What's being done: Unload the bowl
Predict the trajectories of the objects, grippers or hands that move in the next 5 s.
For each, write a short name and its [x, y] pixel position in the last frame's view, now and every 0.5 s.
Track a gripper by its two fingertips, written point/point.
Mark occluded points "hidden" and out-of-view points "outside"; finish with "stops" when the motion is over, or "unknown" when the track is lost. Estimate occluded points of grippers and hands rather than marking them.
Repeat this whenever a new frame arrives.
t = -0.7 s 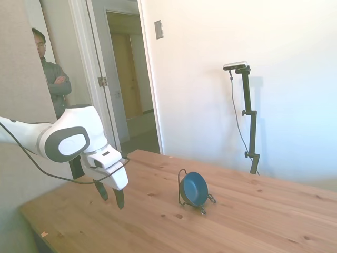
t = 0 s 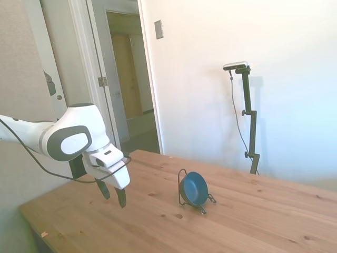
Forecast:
blue bowl: [194, 189] [194, 189] [194, 189] [194, 189] [194, 189] [194, 189] [194, 189] [194, 189] [194, 189] [190, 185] [184, 181]
gripper: [123, 204]/[109, 196] [145, 189]/[130, 182] [169, 175]/[151, 168] [187, 179]/[167, 171] [191, 183]/[169, 177] [191, 188]/[170, 183] [188, 188]/[168, 182] [185, 189]/[174, 185] [183, 186]/[181, 186] [182, 179]/[182, 179] [174, 174]/[174, 174]

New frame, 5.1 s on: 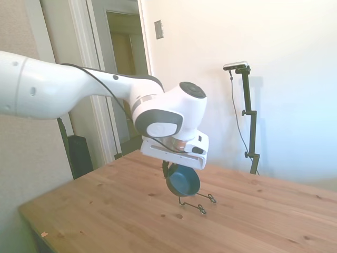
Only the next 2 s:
blue bowl: [183, 180] [147, 197] [136, 213] [136, 219] [136, 222]
gripper: [169, 175]/[169, 175] [134, 191]/[134, 191] [122, 209]/[122, 209] [126, 215]/[126, 215] [127, 218]/[124, 217]

